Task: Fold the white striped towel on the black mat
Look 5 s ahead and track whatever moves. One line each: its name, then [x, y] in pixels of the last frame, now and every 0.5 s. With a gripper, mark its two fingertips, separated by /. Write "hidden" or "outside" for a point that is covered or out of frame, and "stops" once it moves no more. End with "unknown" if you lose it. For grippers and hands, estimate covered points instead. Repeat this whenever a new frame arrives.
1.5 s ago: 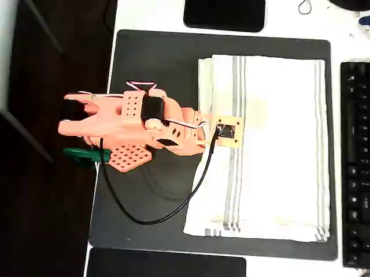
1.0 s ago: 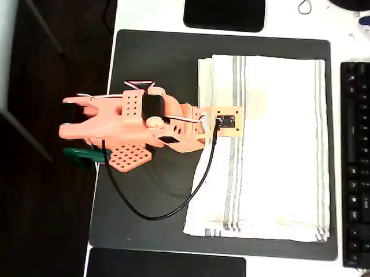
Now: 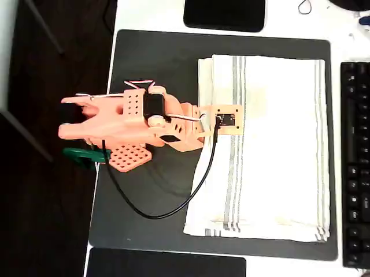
gripper: [178, 143]/[178, 143] [177, 128]/[177, 127] [188, 101]/[188, 99] [217, 76]/[217, 76] [235, 66]/[235, 57] [242, 75]/[243, 68] [241, 66]/[241, 65] [237, 58]/[237, 58] [226, 71]/[226, 71] [223, 61]/[223, 61] [225, 74]/[227, 58]

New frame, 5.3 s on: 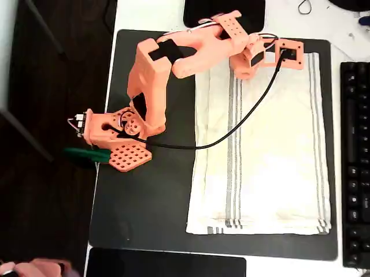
white striped towel: [259, 144] [259, 143] [260, 142] [262, 162] [261, 182] [260, 191] [260, 192] [260, 192] [260, 192] [259, 192] [256, 191]
gripper: [230, 81]/[232, 67] [231, 79]/[231, 78] [231, 69]/[232, 68] [238, 127]/[239, 127] [236, 200]/[237, 200] [222, 226]/[229, 212] [216, 192]/[223, 180] [227, 179]/[229, 176] [172, 192]/[176, 190] [166, 190]/[190, 186] [177, 192]/[197, 190]

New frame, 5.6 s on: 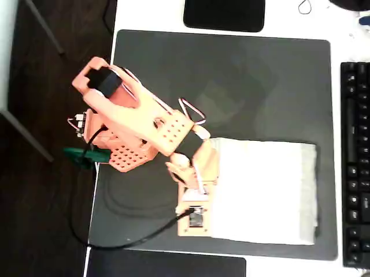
white striped towel: [253, 191] [249, 193] [257, 195] [270, 196] [271, 194] [275, 184] [279, 172] [283, 161] [284, 156] [285, 152] [285, 151]
gripper: [178, 183]/[181, 183] [183, 177]/[186, 177] [237, 184]/[240, 185] [278, 196]/[301, 191] [261, 168]/[275, 141] [249, 174]/[251, 152] [254, 161]/[254, 159] [263, 125]/[263, 123] [271, 118]/[272, 97] [230, 121]/[231, 110] [198, 137]/[198, 137]

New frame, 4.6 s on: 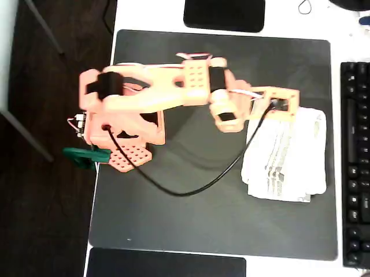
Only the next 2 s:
gripper: [221, 125]/[221, 117] [195, 140]/[196, 140] [191, 145]/[191, 145] [188, 146]/[188, 146] [181, 148]/[181, 147]

